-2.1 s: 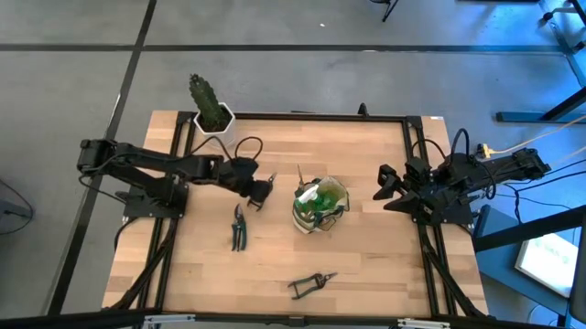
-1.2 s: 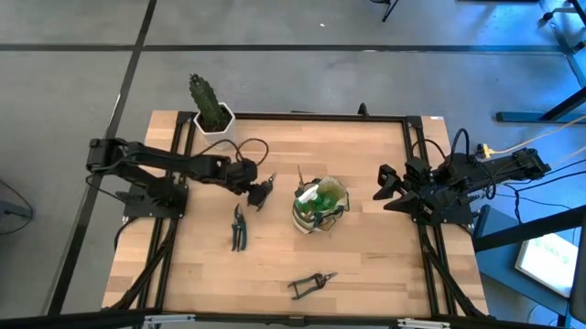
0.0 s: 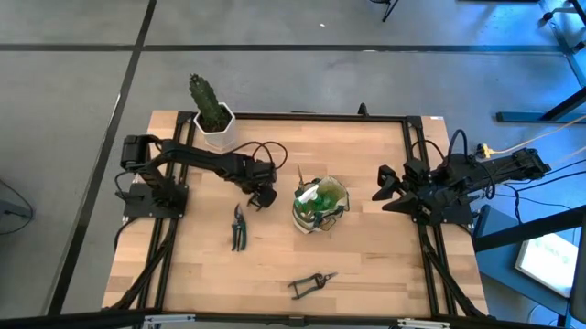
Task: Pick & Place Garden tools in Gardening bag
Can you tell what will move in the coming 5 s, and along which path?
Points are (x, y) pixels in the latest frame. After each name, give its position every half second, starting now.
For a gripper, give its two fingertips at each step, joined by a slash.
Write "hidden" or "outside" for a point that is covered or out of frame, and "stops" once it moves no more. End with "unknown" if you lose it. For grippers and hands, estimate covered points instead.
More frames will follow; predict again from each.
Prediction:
dark pointed garden snips: (262, 192) (265, 194) (262, 194) (284, 180) hidden hidden hidden hidden (326, 180) (331, 176) (335, 171)
robot's left gripper: (253, 188)/(263, 196) (254, 192)/(264, 197) (258, 196)/(259, 197) (274, 177)/(275, 178) (299, 188)/(300, 189) (299, 195)/(299, 196) (300, 198)/(301, 199) (312, 203)/(312, 204) (318, 178)/(319, 179) (327, 173)/(328, 174) (327, 172)/(328, 173)
robot's right gripper: (382, 208)/(372, 199) (380, 210)/(370, 201) (380, 210)/(371, 201) (378, 205)/(369, 196) (383, 201)/(373, 194) (376, 194)/(374, 193) (372, 190)/(372, 190) (374, 195)/(373, 195) (363, 186)/(363, 186) (357, 186)/(356, 186) (351, 172)/(350, 171)

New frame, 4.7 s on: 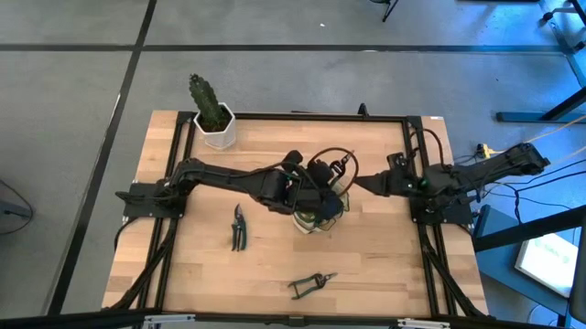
dark pointed garden snips: (333, 175) (336, 169) (336, 170) (334, 171) (335, 172) (336, 174) (336, 178) (336, 182) (334, 185) (331, 185) (329, 189)
robot's left gripper: (326, 172)/(327, 173) (329, 169)/(330, 170) (326, 170)/(327, 171) (326, 171)/(327, 172) (327, 173)/(328, 174) (326, 172)/(327, 174) (326, 173)/(327, 174) (314, 172)/(324, 185) (300, 169)/(312, 182) (296, 177)/(309, 190) (292, 177)/(305, 190)
robot's right gripper: (355, 179)/(353, 180) (345, 173)/(346, 171) (343, 172)/(344, 169) (342, 170)/(344, 169) (336, 171)/(338, 170) (336, 168)/(337, 168) (335, 172)/(335, 172) (334, 182)/(335, 182) (336, 186)/(336, 185) (333, 184)/(333, 183) (331, 188)/(331, 187)

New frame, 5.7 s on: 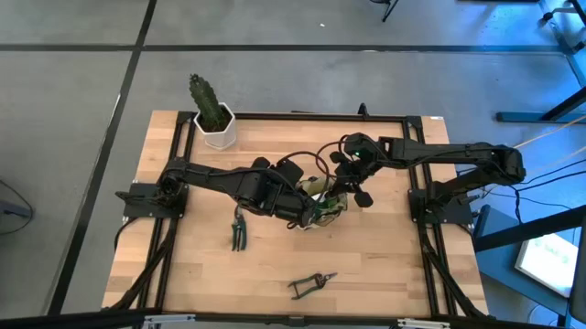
green gardening bag: (320, 202) (316, 197) (312, 194) (310, 189) (309, 183) stops
robot's left gripper: (287, 176)/(300, 187) (287, 175)/(300, 186) (286, 176)/(299, 188) (286, 177)/(298, 188) (286, 178)/(297, 188) (286, 174)/(297, 183) (282, 167)/(292, 177) (285, 175)/(292, 183) (269, 206)/(271, 208) (240, 223)/(243, 225) (242, 224)/(255, 229)
robot's right gripper: (331, 196)/(330, 194) (322, 186)/(321, 185) (317, 196)/(316, 194) (316, 190)/(316, 189) (311, 177)/(309, 168) (310, 160)/(310, 147) (344, 195)/(336, 184) (360, 188)/(352, 177) (360, 189)/(353, 178) (356, 183)/(350, 173) (360, 187)/(354, 177)

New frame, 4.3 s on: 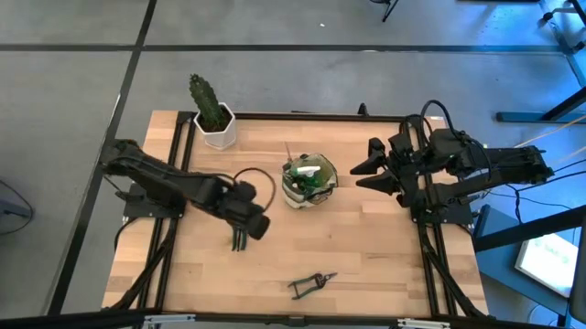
robot's left gripper: (249, 219)/(251, 220) (237, 225)/(244, 229) (243, 218)/(260, 222) (232, 221)/(250, 224) (233, 223)/(251, 225) (228, 227)/(246, 230) (230, 226)/(243, 228) (233, 226)/(240, 228) (241, 225)/(242, 225) (239, 221)/(249, 223) (233, 224)/(253, 228)
robot's right gripper: (356, 183)/(350, 172) (355, 185)/(350, 174) (387, 198)/(377, 187) (393, 198)/(383, 186) stops

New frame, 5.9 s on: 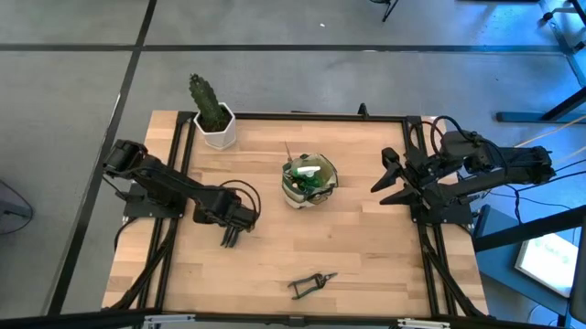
teal curved-blade pruning shears: (233, 226) (233, 226) (234, 226) (235, 225) (236, 222) (237, 219) (243, 209) (266, 190) (275, 195) (279, 201) (279, 201)
robot's left gripper: (218, 221)/(238, 223) (224, 227)/(243, 230) (226, 231)/(244, 236) (223, 231)/(243, 234) (224, 233)/(243, 237) (230, 234)/(243, 237) (234, 217)/(246, 221) (261, 199)/(272, 206) (267, 205)/(277, 214) stops
robot's right gripper: (379, 203)/(371, 192) (377, 204)/(368, 193) (377, 204)/(368, 193) (376, 204)/(368, 193) (376, 204)/(368, 193) (376, 204)/(368, 193) (359, 185)/(360, 180) (320, 194)/(321, 191) (300, 181)/(306, 180) (290, 183)/(302, 179) (284, 183)/(295, 180)

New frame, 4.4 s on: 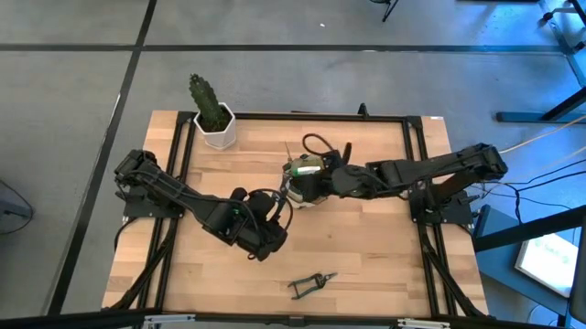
teal curved-blade pruning shears: (278, 201) (279, 201) (279, 201) (280, 200) (286, 196) (293, 192) (301, 188) (296, 194) (302, 187) (303, 183) (303, 181)
robot's left gripper: (269, 207)/(279, 216) (272, 205)/(281, 215) (272, 204)/(282, 214) (272, 202)/(282, 212) (267, 206)/(279, 218) (258, 199)/(268, 206) (257, 202)/(266, 209) (258, 202)/(266, 209) (258, 207)/(265, 214) stops
robot's right gripper: (291, 180)/(302, 177) (284, 182)/(296, 179) (282, 183)/(291, 181) (286, 177)/(287, 177) (287, 174)/(287, 174) (293, 173)/(293, 172) (305, 179)/(305, 179) (292, 197)/(292, 197) (288, 185)/(288, 185) (286, 178)/(286, 177) (283, 175)/(284, 175)

